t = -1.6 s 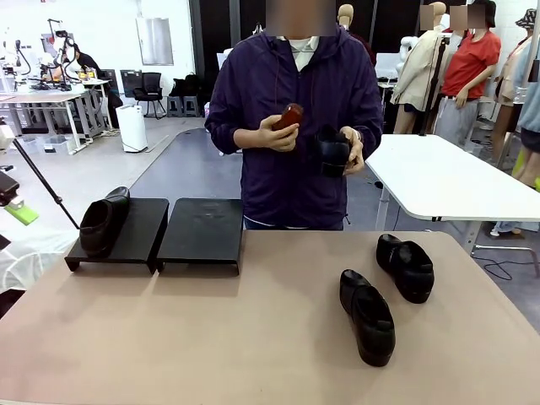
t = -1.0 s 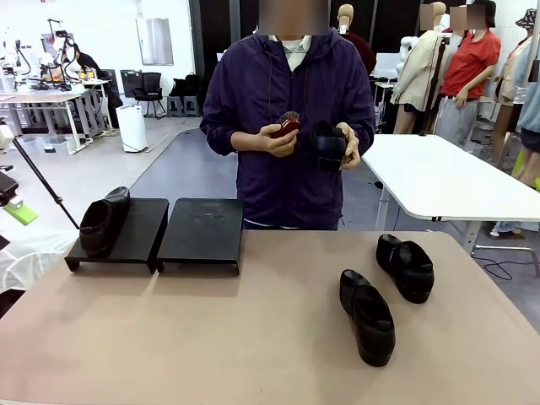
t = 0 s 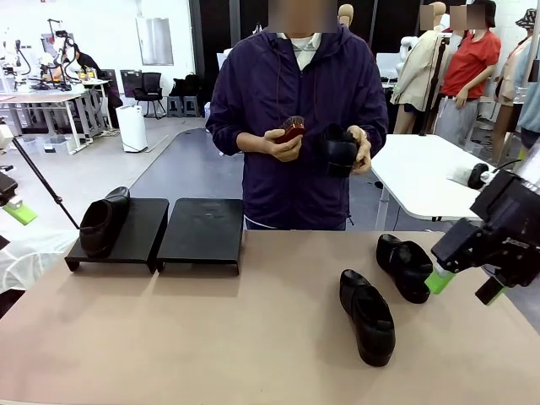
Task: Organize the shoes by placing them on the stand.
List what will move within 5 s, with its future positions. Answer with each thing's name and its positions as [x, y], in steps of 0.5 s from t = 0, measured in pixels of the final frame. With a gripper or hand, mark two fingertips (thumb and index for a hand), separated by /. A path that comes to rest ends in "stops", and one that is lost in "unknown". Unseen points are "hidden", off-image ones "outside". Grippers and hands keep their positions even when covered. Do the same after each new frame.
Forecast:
black leather shoe: [339, 151] [397, 199] [454, 247] [453, 266] stops
reddish-brown shoe brush: [290, 131] [294, 136] [297, 142] [298, 143] [298, 143] [294, 141] [289, 139] [285, 137] [285, 138] [283, 138] [291, 139]
hand on the left: [284, 132]/[302, 136] [287, 137]/[305, 142] [290, 143]/[308, 149] [293, 144]/[310, 151] [292, 144]/[310, 151] [287, 142]/[305, 148] [282, 140]/[300, 144] [278, 138]/[295, 142] [278, 140]/[296, 144] [277, 140]/[295, 143] [284, 141]/[303, 144]
hand on the right: [348, 129]/[356, 161] [414, 186]/[425, 215] [479, 243]/[494, 268] [477, 253]/[493, 275] [475, 234]/[497, 251] [401, 231]/[414, 244] [340, 229]/[345, 239] [332, 229]/[338, 239] [336, 233]/[342, 243] [335, 236]/[341, 246] [340, 236]/[346, 246]
robot's right gripper: [481, 301]/[434, 288] [503, 297]/[458, 279] outside outside outside [472, 260]/[430, 243] [376, 291]/[335, 283] [366, 301]/[327, 297] [369, 304]/[332, 302] [360, 305]/[340, 304] [351, 306]/[349, 306]

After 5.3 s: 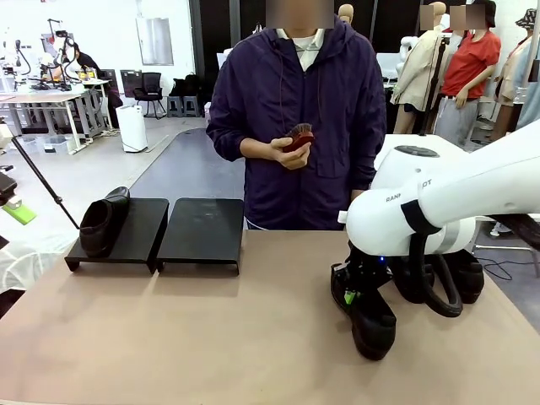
black leather shoe: [364, 312] [344, 298] [292, 321] [265, 329] [255, 327] stops
reddish-brown shoe brush: [298, 138] [300, 137] [297, 137] [299, 136] [305, 135] [308, 137] [308, 148] [274, 217] [246, 224] hidden hidden
hand on the left: [292, 140]/[310, 143] [294, 138]/[312, 141] [292, 137]/[309, 142] [295, 136]/[311, 141] [300, 135]/[317, 141] [305, 136]/[319, 144] [302, 150]/[319, 153] [273, 219]/[282, 224] [246, 221]/[243, 236] [250, 227]/[245, 239] [253, 227]/[248, 239]
robot's left gripper: [29, 222]/[6, 245] [29, 222]/[6, 245] [29, 222]/[6, 245] [29, 222]/[6, 245] [29, 222]/[6, 245] [29, 222]/[5, 245] [29, 222]/[5, 245] [29, 222]/[5, 245] [29, 222]/[5, 245] [29, 222]/[5, 245] [99, 220]/[66, 245]
robot's right gripper: [352, 301]/[350, 301] [332, 284]/[330, 284] [264, 310]/[262, 310] [251, 310]/[249, 310] [254, 307]/[236, 305] [258, 291]/[218, 278] [434, 235]/[394, 213] outside/[522, 178] outside outside outside

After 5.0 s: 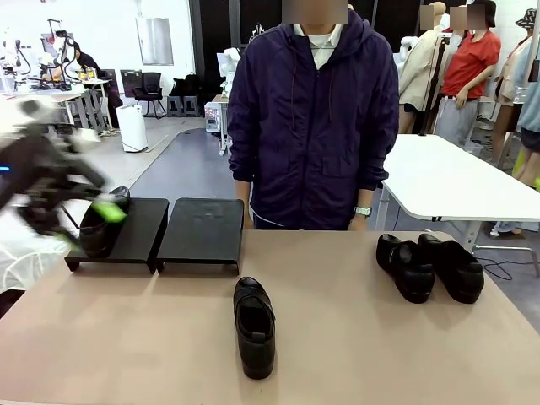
black leather shoe: [255, 327] [255, 327] [255, 327] [255, 327] [255, 327] [255, 327] [256, 326] [252, 317] [242, 297] [225, 283] [197, 278]
hand on the right: [349, 229]/[355, 239] [349, 229]/[355, 239] [348, 229]/[354, 238] [344, 229]/[351, 235] [348, 229]/[354, 233] [355, 229]/[361, 234] [356, 230]/[362, 236] [358, 230]/[363, 237] stops
robot's left gripper: [99, 220]/[66, 245] [236, 280]/[189, 296] [245, 286]/[197, 301] [258, 305]/[214, 310] [261, 315]/[220, 318] [257, 315]/[221, 318] [249, 315]/[232, 316] [241, 315]/[238, 316] [240, 299]/[237, 300] [198, 258]/[195, 258] [159, 259]/[157, 258]

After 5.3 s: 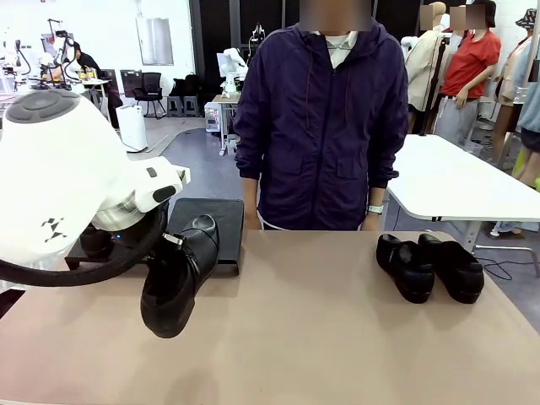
black leather shoe: [180, 276] [158, 243] [133, 202] [137, 207] [141, 212] [143, 218] [146, 220] [146, 220] [143, 222] stops
hand on the left: [260, 228]/[255, 240] [257, 228]/[251, 239] [250, 227]/[245, 238] stops
hand on the right: [361, 231]/[367, 240] [356, 231]/[362, 239] [348, 230]/[354, 237] [346, 229]/[353, 237] [345, 229]/[352, 236] stops
robot's left gripper: [169, 262]/[166, 262] [139, 224]/[136, 224] [121, 198]/[119, 198] [125, 200]/[123, 200] [130, 207]/[128, 207] [136, 210]/[128, 208] [143, 206]/[119, 204] [167, 204]/[136, 202] [141, 185]/[110, 188] [110, 193]/[93, 209] [33, 240]/[7, 260]

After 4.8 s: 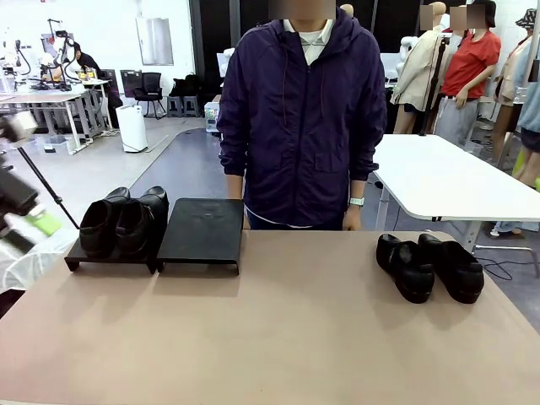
robot's left gripper: [59, 228]/[39, 243] [35, 241]/[9, 261] [42, 240]/[17, 259] stops
robot's right gripper: outside outside outside outside [474, 226]/[434, 220] [461, 242]/[422, 237] [448, 250]/[413, 244] [446, 246]/[413, 241] [445, 256]/[412, 250] [442, 262]/[410, 256] [441, 260]/[408, 254]

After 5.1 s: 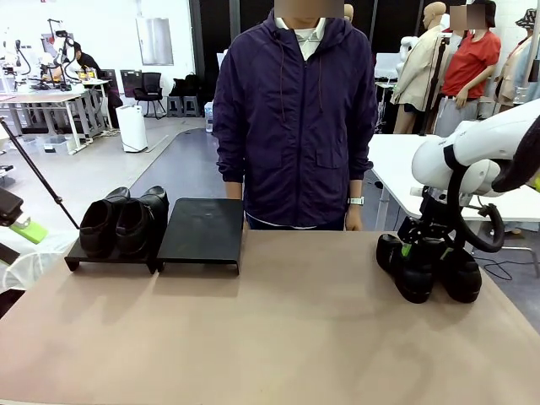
black leather shoe: [406, 267] [406, 267] [406, 267] [406, 267] [412, 273] [428, 289] [444, 304] [406, 318] [332, 331] [281, 332] [259, 327]
robot's right gripper: [440, 259]/[407, 254] [438, 257]/[406, 255] [432, 259]/[411, 258] [424, 261]/[420, 261] [423, 261]/[422, 261] [430, 239]/[429, 239] [463, 284]/[461, 283] [470, 300]/[469, 299] [392, 321]/[391, 321] [280, 333]/[278, 332] [277, 326]/[275, 326]

